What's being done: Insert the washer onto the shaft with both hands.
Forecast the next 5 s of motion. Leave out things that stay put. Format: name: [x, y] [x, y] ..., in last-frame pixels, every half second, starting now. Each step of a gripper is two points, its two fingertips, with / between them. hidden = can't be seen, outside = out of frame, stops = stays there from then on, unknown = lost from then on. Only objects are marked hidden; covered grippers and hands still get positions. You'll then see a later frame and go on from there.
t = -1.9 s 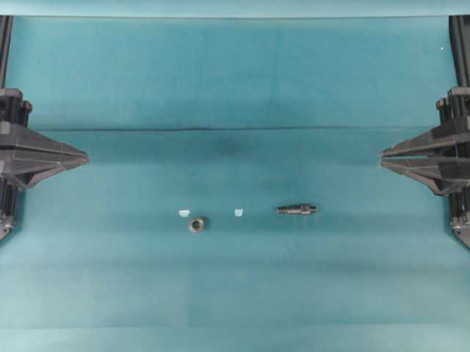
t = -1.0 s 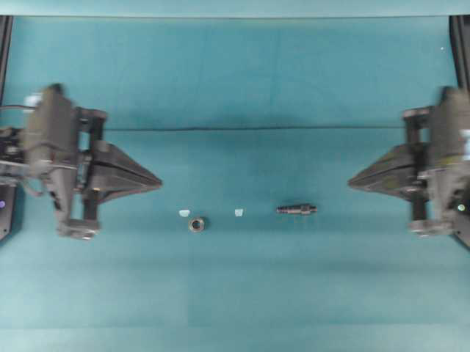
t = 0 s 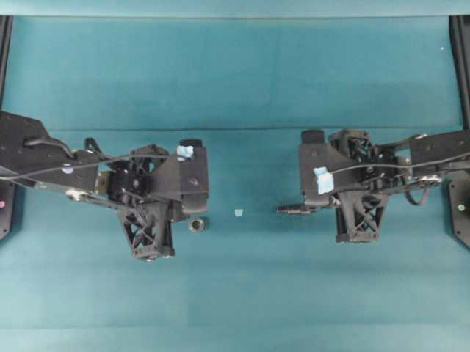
robot's left gripper: [192, 215]/[192, 216] [191, 216]/[191, 217] [190, 199]/[193, 244] [199, 203]/[201, 246] [199, 204]/[201, 247] [201, 205]/[203, 248] [201, 205]/[202, 248] [201, 205]/[203, 247] [201, 205]/[203, 247] [202, 213]/[203, 238] [201, 217]/[201, 234]
robot's right gripper: [313, 198]/[313, 198] [311, 202]/[311, 200] [308, 223]/[304, 174] [303, 225]/[300, 177] [305, 228]/[301, 181] [304, 228]/[300, 181] [304, 229]/[301, 182] [304, 230]/[301, 184] [304, 230]/[301, 184] [304, 221]/[302, 192] [304, 211]/[303, 203]

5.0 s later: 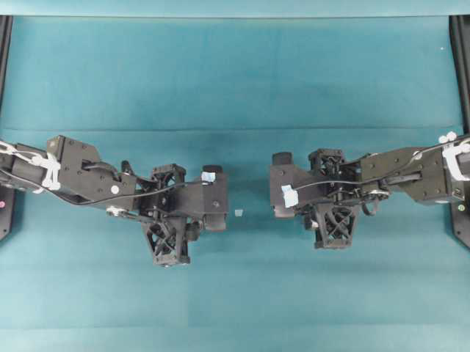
metal washer: [196, 224] [196, 224] [196, 224] [196, 224] [196, 224] [196, 224] [198, 223] [207, 219] [225, 209] [234, 213] [241, 219]
dark metal shaft: [297, 210] [297, 210] [297, 208] [297, 207] [297, 207] [297, 207] [296, 201] [292, 202] [291, 215] [284, 224] [281, 223]
robot's left gripper: [201, 217]/[201, 234] [201, 217]/[202, 234] [201, 217]/[201, 234] [201, 217]/[201, 234] [201, 217]/[202, 234] [202, 217]/[202, 234] [204, 216]/[205, 233] [211, 210]/[211, 228] [226, 198]/[226, 216] [234, 204]/[235, 222] [242, 210]/[242, 227]
robot's right gripper: [304, 211]/[303, 203] [303, 209]/[303, 204] [303, 206]/[303, 201] [303, 206]/[303, 201] [303, 206]/[302, 201] [302, 205]/[302, 201] [301, 202]/[301, 198] [297, 204]/[297, 199] [298, 217]/[298, 213] [289, 227]/[289, 222] [287, 226]/[287, 221]

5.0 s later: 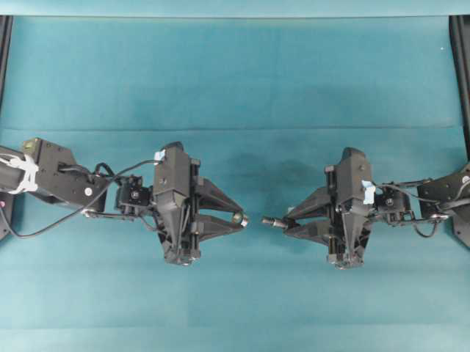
metal washer: [241, 219] [248, 219] [256, 221] [261, 223] [263, 225] [266, 227] stops
dark metal shaft: [281, 223] [278, 224] [275, 225] [273, 225] [271, 226] [269, 227] stops
robot's left gripper: [241, 209]/[242, 227] [247, 209]/[248, 227] [256, 211]/[257, 228] [259, 212]/[259, 229] [265, 216]/[266, 234] [266, 220]/[267, 237] [271, 221]/[273, 238] [271, 222]/[273, 239] [270, 210]/[273, 252] [268, 211]/[271, 251] [233, 202]/[235, 243]
robot's right gripper: [287, 226]/[287, 222] [284, 226]/[284, 222] [282, 228]/[282, 223] [280, 228]/[280, 223] [279, 231]/[278, 226] [276, 230]/[276, 225] stops

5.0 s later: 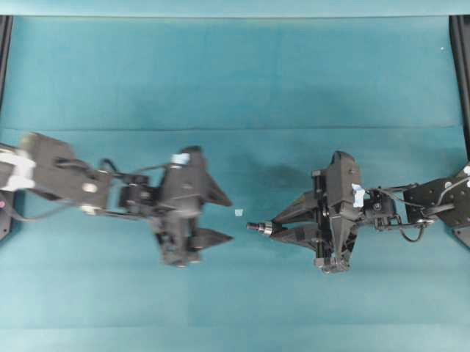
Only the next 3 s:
robot's left gripper: [231, 201]/[232, 242] [195, 194]/[194, 236] [190, 193]/[189, 235] stops

